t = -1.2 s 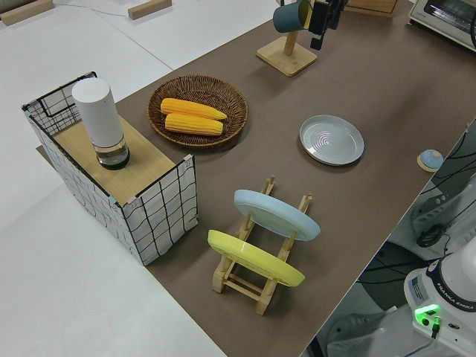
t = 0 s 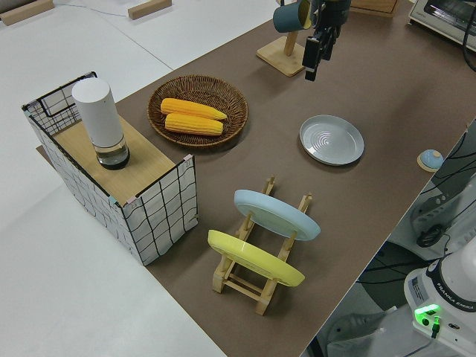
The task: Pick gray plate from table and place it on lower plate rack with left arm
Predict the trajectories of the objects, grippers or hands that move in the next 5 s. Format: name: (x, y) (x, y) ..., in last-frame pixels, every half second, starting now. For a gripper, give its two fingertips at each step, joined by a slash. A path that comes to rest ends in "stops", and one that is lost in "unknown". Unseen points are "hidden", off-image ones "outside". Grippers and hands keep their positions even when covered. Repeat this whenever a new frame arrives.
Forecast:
gray plate: (332, 140) (332, 140) (332, 140) (332, 140) (332, 140) (331, 139) (330, 138) (327, 137) (319, 136) (311, 137) (304, 147)
robot gripper: (309, 80)/(326, 59) (313, 114)/(328, 93) (316, 149)/(329, 128) (318, 162)/(330, 140) (319, 172)/(330, 151) (319, 167)/(326, 152) (319, 162)/(323, 154) (318, 157)/(319, 153) (310, 148)/(312, 144) (304, 141)/(305, 137) (301, 141)/(302, 137)

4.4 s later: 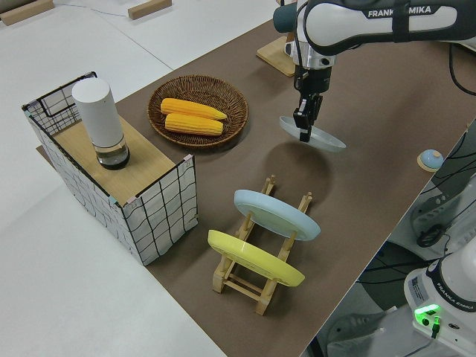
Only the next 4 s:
gray plate: (312, 135) (305, 145) (298, 155) (294, 160) (294, 168) (293, 176) (293, 182) stops
robot gripper: (304, 141)/(306, 137) (301, 141)/(303, 137) (299, 141)/(301, 137) (301, 145)/(303, 142) (303, 147)/(305, 139) (305, 148)/(308, 135) (311, 136)/(314, 119) (325, 87)/(329, 69) (325, 58)/(337, 41)

